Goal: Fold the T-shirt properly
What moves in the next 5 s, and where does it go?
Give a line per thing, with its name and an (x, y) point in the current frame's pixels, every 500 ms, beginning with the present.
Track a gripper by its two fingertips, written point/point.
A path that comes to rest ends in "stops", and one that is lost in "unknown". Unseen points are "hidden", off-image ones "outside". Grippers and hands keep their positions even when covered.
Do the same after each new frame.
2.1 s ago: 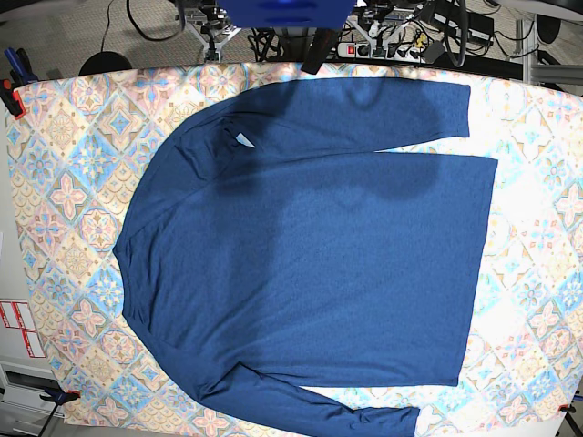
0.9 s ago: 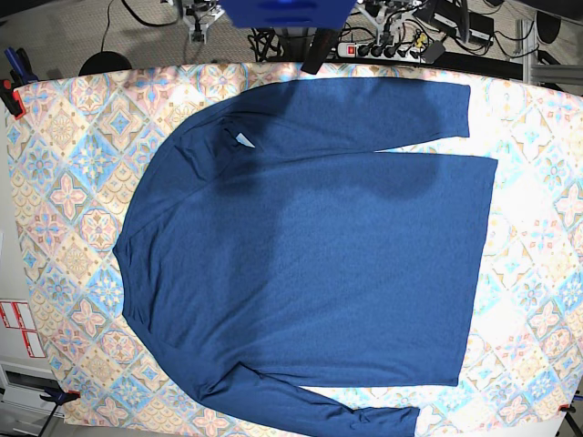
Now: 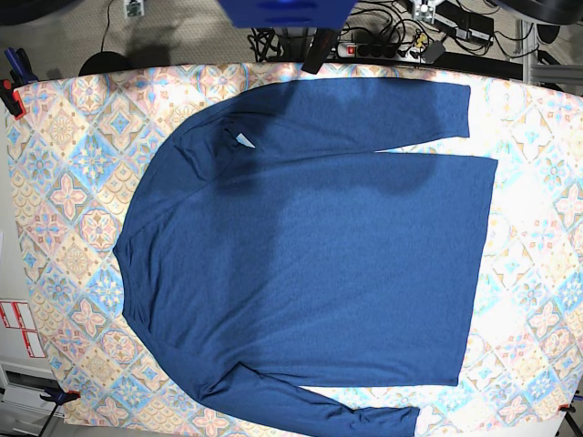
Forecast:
blue long-sleeved T-shirt: (305, 249) (305, 249) (305, 249) (305, 249) (305, 249) (305, 249) (305, 249) (305, 249) (305, 249) (306, 250) (295, 255)
robot's left gripper: (412, 5)/(411, 4) (443, 48)/(438, 48) (483, 99)/(467, 106) (471, 88)/(455, 98) (450, 89)/(435, 96) (426, 81)/(425, 81) (449, 86)/(448, 86) (448, 85)/(447, 86) (448, 86)/(447, 86) (448, 86)/(447, 86) (462, 97)/(461, 97)
robot's right gripper: outside (102, 53)/(102, 53) (123, 77)/(122, 77) (129, 79)/(129, 79) (129, 79)/(129, 79) (130, 88)/(130, 88) (161, 142)/(143, 144) (163, 163)/(146, 163) (163, 173)/(147, 173) (157, 174)/(156, 174) (137, 151)/(136, 151)

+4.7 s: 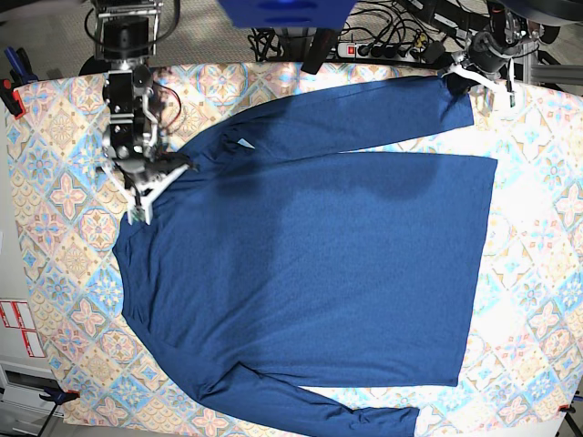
blue long-sleeved T-shirt: (306, 250) (289, 258) (289, 265) (289, 270) (289, 269) (289, 269) (289, 269) (289, 269) (286, 286) (287, 298) (287, 301)
robot's left gripper: (448, 86)/(447, 86) (474, 115)/(473, 115) (483, 188)/(482, 189) (459, 179)/(456, 181) (459, 146)/(441, 153) (450, 139)/(433, 147) (441, 163)/(426, 173) (435, 160)/(434, 161) (446, 218)/(445, 219) (455, 246)/(454, 247) (448, 250)/(447, 251)
robot's right gripper: (154, 169)/(153, 169) (136, 155)/(136, 155) (138, 186)/(137, 186) (137, 197)/(136, 197) (137, 198)/(136, 198) (137, 198)/(136, 198) (137, 198)/(136, 198) (136, 198)/(135, 198) (135, 218)/(134, 217) (134, 245)/(133, 244) (137, 248)/(133, 245)

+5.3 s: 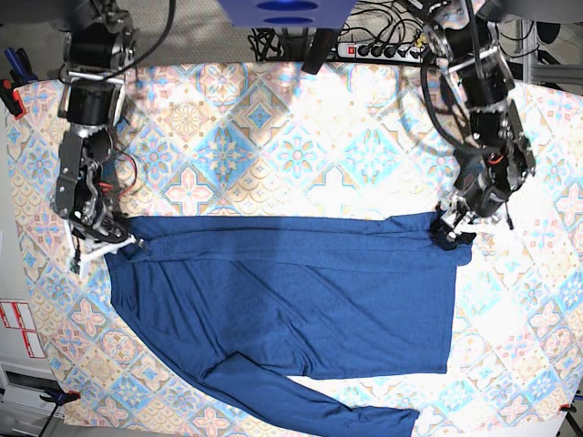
blue long-sleeved T-shirt: (287, 301) (287, 301) (287, 301) (287, 301) (287, 301) (287, 301) (286, 290) (284, 252) (285, 214) (283, 204) (280, 200)
robot's left gripper: (453, 228)/(439, 243) (449, 213)/(434, 227) (436, 209)/(422, 223) (425, 237)/(422, 241) (425, 239)/(424, 240) (425, 239)/(424, 240) (444, 230)/(443, 230) (453, 169)/(452, 170) (460, 119)/(459, 120) (459, 110)/(458, 111) (466, 89)/(451, 97)
robot's right gripper: (125, 235)/(114, 229) (122, 235)/(108, 229) (122, 235)/(108, 229) (122, 235)/(108, 229) (116, 221)/(104, 209) (133, 239)/(122, 223) (121, 212)/(121, 211) (118, 164)/(118, 163) (105, 121)/(104, 120) (111, 110)/(107, 105) (90, 109)/(84, 100)

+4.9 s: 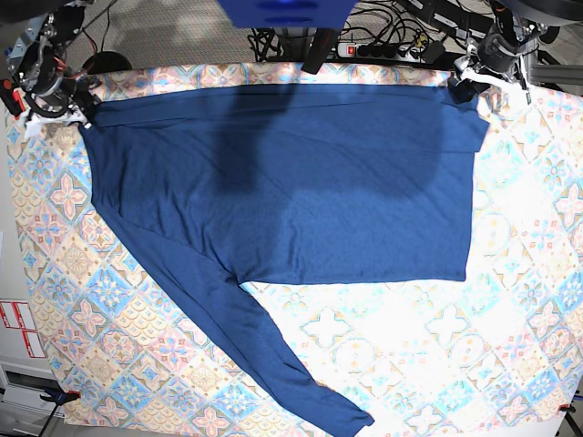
robot's left gripper: (466, 88)/(452, 96) (485, 95)/(469, 106) (502, 145)/(487, 157) (515, 204)/(501, 218) (475, 256)/(459, 270) (452, 258)/(436, 272) (463, 251)/(446, 264) (448, 249)/(432, 262) (423, 249)/(422, 249) (426, 240)/(425, 240) (426, 233)/(425, 234)
robot's right gripper: (96, 110)/(90, 101) (80, 102)/(75, 93) (78, 134)/(70, 119) (107, 201)/(90, 193) (138, 216)/(119, 213) (138, 217)/(119, 213) (139, 216)/(120, 213) (139, 224)/(120, 220) (135, 241)/(116, 238) (143, 252)/(117, 253) (148, 236)/(125, 239)

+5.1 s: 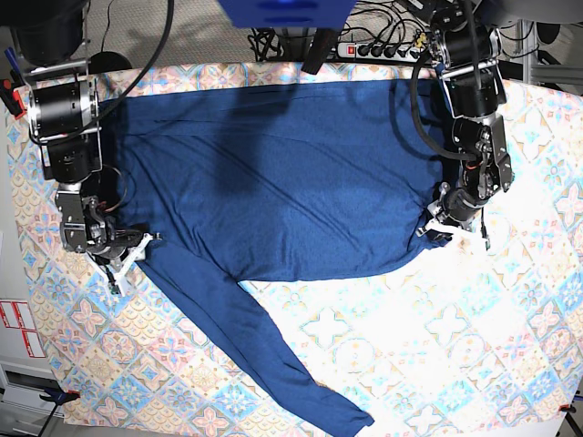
blue long-sleeved T-shirt: (271, 197) (268, 192) (260, 181) (256, 171) stops
robot's left gripper: (426, 233)/(425, 233) (433, 234)/(432, 235) (447, 209)/(446, 209) (450, 170)/(449, 170) (459, 162)/(458, 162) (459, 145)/(443, 147) (463, 145)/(437, 150) (458, 160)/(434, 168) stops
robot's right gripper: (146, 236)/(131, 239) (128, 228)/(127, 228) (104, 215)/(103, 216) (106, 164)/(105, 164) (106, 161)/(105, 161) (94, 162)/(80, 168) (153, 240)/(136, 248) (168, 234)/(153, 240) (187, 237)/(172, 242) (169, 243)/(154, 247) (178, 232)/(167, 238)

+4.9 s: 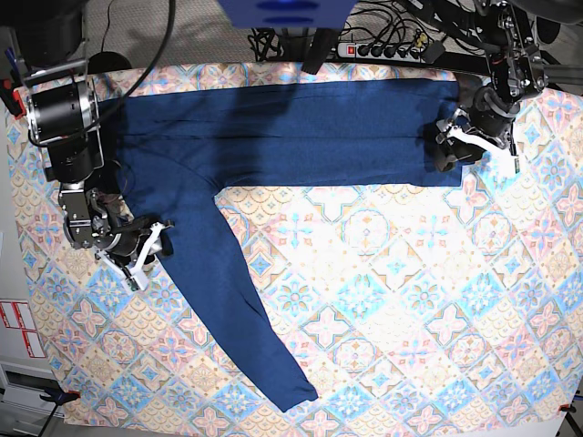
blue long-sleeved T-shirt: (255, 168) (259, 165) (265, 157) (265, 155) (264, 148) (267, 146) (268, 146) (268, 146) (269, 144) (271, 141) (273, 137)
robot's left gripper: (457, 157)/(433, 164) (458, 167)/(433, 173) (458, 165)/(433, 172) (458, 166)/(433, 173) (440, 215)/(415, 221) (304, 258)/(274, 255) (265, 256)/(236, 253) (252, 243)/(224, 236) (234, 220)/(232, 219) (250, 238)/(249, 238) (303, 201)/(301, 200)
robot's right gripper: (171, 233)/(156, 239) (197, 227)/(196, 227) (180, 185)/(179, 185) (195, 129)/(194, 130) (227, 91)/(223, 96) (169, 133)/(161, 140) (160, 129)/(152, 135) (154, 132)/(145, 138) stops

